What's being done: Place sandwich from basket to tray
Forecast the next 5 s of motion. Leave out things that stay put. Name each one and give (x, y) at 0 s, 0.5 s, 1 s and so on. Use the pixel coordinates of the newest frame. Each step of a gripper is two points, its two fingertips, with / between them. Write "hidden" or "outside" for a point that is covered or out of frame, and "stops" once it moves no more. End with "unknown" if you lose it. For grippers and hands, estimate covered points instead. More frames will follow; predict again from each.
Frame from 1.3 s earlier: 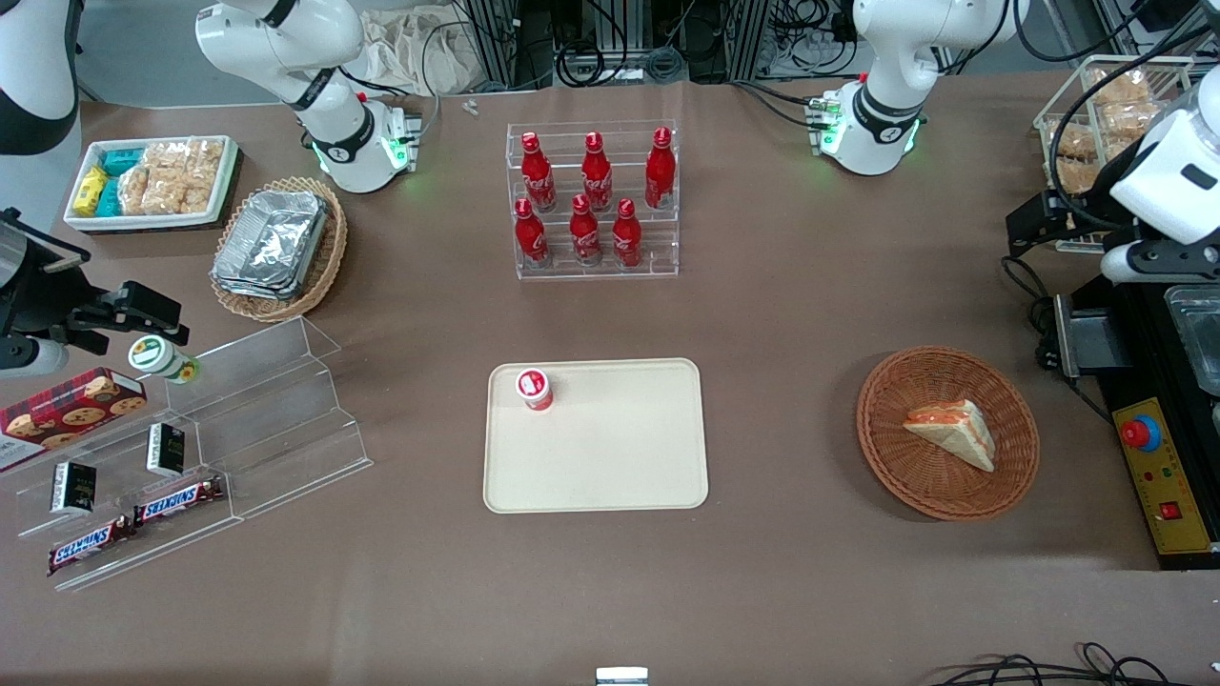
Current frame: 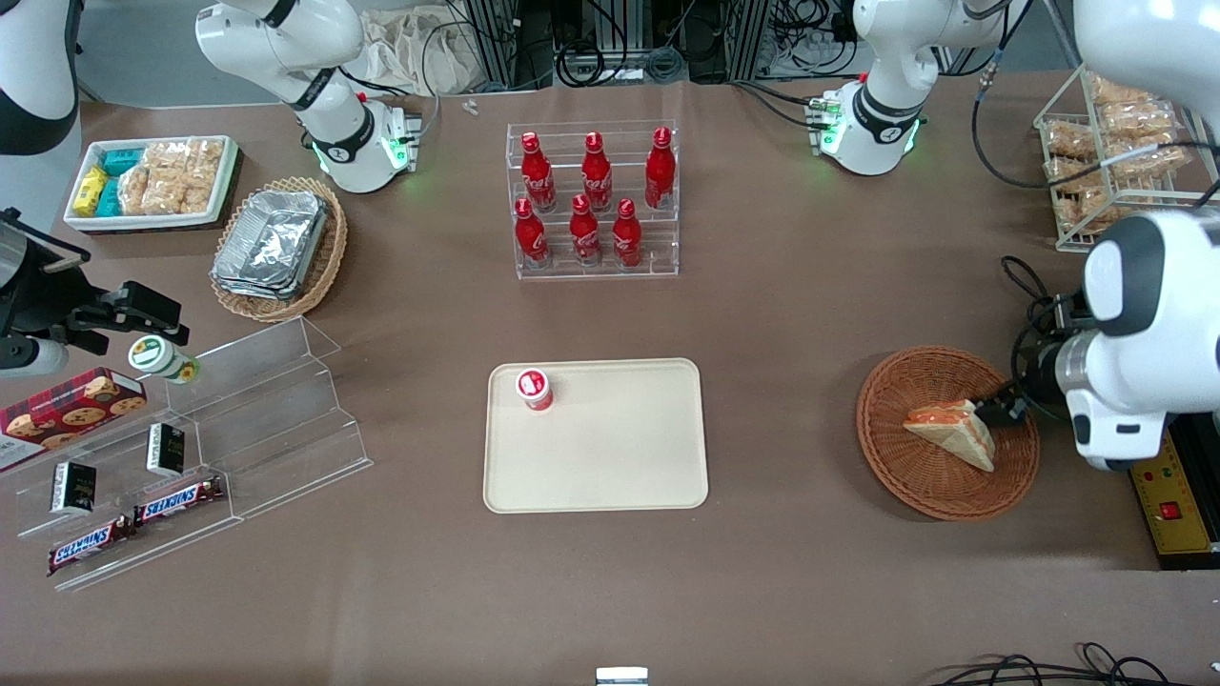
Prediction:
triangular sandwich: (957, 431) (965, 422) (974, 414) (946, 409) (806, 413) (723, 424) (693, 442) (673, 454) stops
right gripper: (976, 402)/(989, 423) (980, 400)/(987, 422) (984, 398)/(985, 422) (950, 400)/(951, 421) (796, 413)/(820, 420) (706, 428)/(740, 428) (677, 444)/(710, 444) (677, 448)/(716, 448) (850, 395)/(893, 395) (1014, 329)/(1056, 329) (1064, 267)/(1106, 267)

